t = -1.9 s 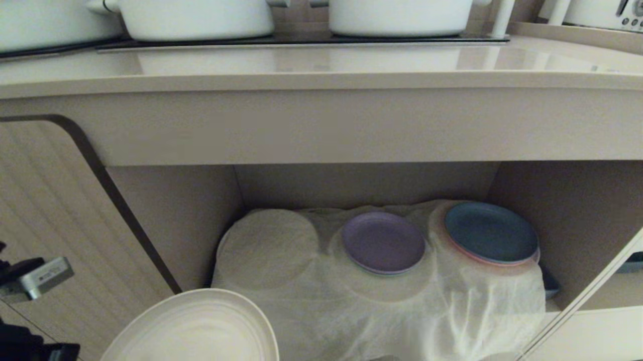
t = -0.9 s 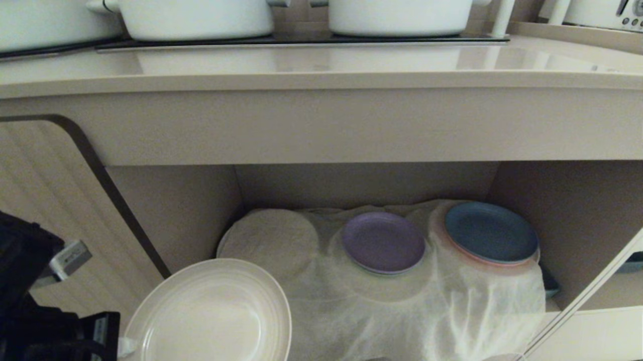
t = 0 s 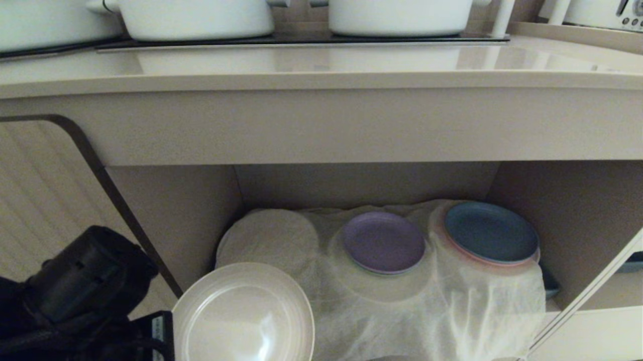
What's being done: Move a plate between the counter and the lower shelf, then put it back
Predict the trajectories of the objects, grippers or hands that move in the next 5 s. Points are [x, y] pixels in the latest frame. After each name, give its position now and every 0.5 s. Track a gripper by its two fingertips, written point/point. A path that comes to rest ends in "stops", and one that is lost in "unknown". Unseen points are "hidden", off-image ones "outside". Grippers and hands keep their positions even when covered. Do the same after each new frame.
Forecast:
beige plate: [239, 332] [253, 315] [264, 304] [270, 294] [281, 286] [282, 270] [282, 258] [282, 250] [275, 248] [268, 246] [264, 247]
left gripper: [196, 338]/[194, 346] [219, 333]/[217, 341] [232, 329]/[230, 337] [238, 322]/[236, 330] [249, 311]/[247, 319] [250, 294]/[249, 301] [254, 279]/[253, 286] [258, 268]/[257, 274] [253, 264]/[252, 270] [248, 261]/[247, 267] [245, 261]/[245, 267]

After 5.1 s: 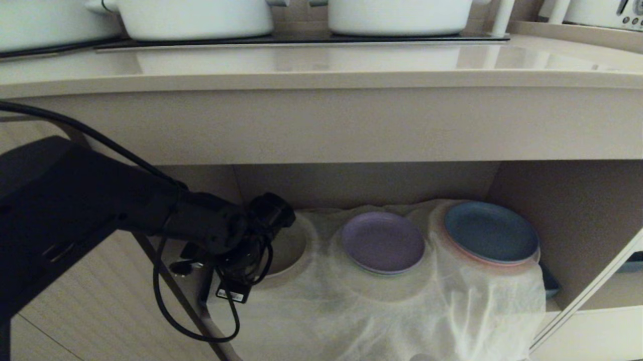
left gripper: [245, 261]/[244, 267] [245, 261]/[244, 268] [245, 256]/[247, 270] [247, 255]/[251, 273] [247, 260]/[252, 280] [240, 272]/[245, 292] [234, 294]/[239, 314] [221, 320]/[226, 341] [199, 348]/[204, 358] [168, 360]/[173, 360] [131, 360]/[136, 360]

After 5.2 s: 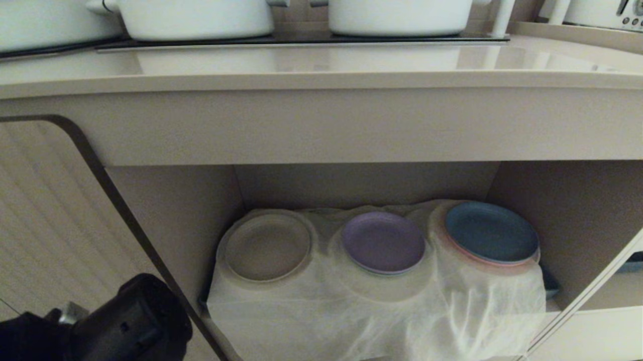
left gripper: [116, 360]/[121, 360] [87, 360]/[92, 360] [84, 355]/[90, 360] [73, 303]/[77, 311] [45, 286]/[48, 293] outside outside outside outside outside outside

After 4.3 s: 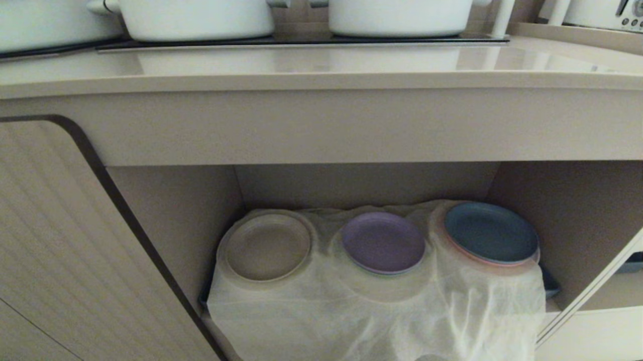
beige plate: [267, 247] [267, 247] [267, 247] [267, 247] [267, 247] [267, 247] [269, 247] [284, 248] [324, 248] [361, 248] [396, 249]

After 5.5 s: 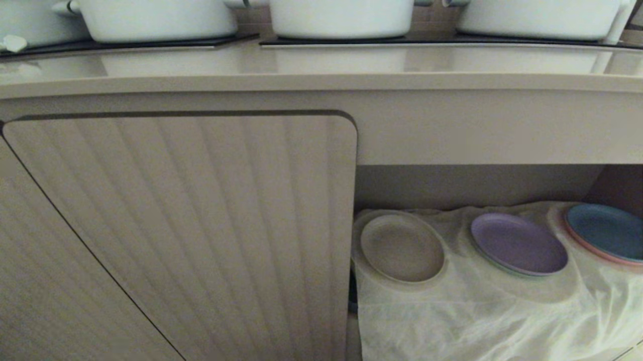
right gripper: outside outside outside outside outside [523, 333]/[524, 339] [475, 300]/[477, 306] [467, 278]/[469, 287] [457, 273]/[460, 282] [446, 268]/[450, 276] [435, 262]/[439, 270]

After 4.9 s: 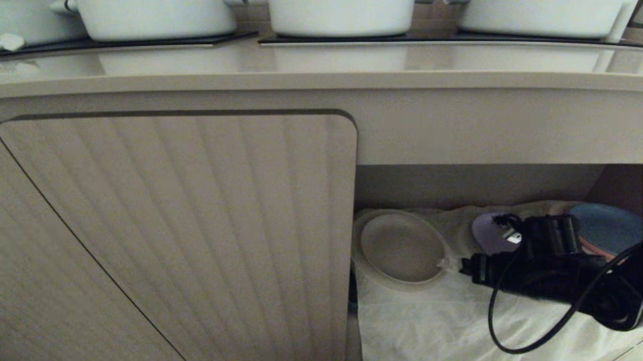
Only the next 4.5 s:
right gripper: [437, 264]/[441, 272] [426, 253]/[430, 263] [418, 247]/[422, 257] [414, 244]/[419, 254] [416, 244]/[421, 254] [415, 243]/[420, 253] [408, 242]/[413, 251] [404, 245]/[409, 253] [405, 247]/[410, 254] [412, 250]/[414, 255]

